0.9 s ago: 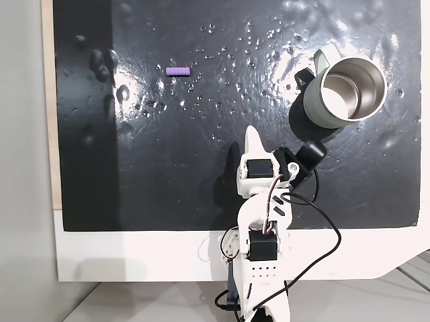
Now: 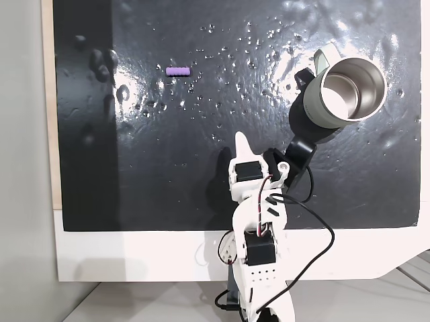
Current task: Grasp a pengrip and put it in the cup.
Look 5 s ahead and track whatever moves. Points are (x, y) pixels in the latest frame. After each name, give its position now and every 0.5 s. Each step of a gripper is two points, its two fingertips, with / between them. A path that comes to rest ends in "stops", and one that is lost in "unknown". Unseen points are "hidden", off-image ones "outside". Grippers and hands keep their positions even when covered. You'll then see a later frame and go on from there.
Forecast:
purple pengrip: (178, 71) hidden hidden hidden hidden hidden hidden hidden hidden (297, 68) (318, 83)
gripper: (243, 136)/(243, 136) (218, 131)/(218, 131) (177, 110)/(177, 110) (177, 79)/(179, 50) (183, 76)/(187, 49) (185, 77)/(188, 56) (184, 77)/(185, 74) (176, 61)/(176, 60) (198, 49)/(198, 47) (309, 78)/(310, 77) (365, 100)/(366, 99)

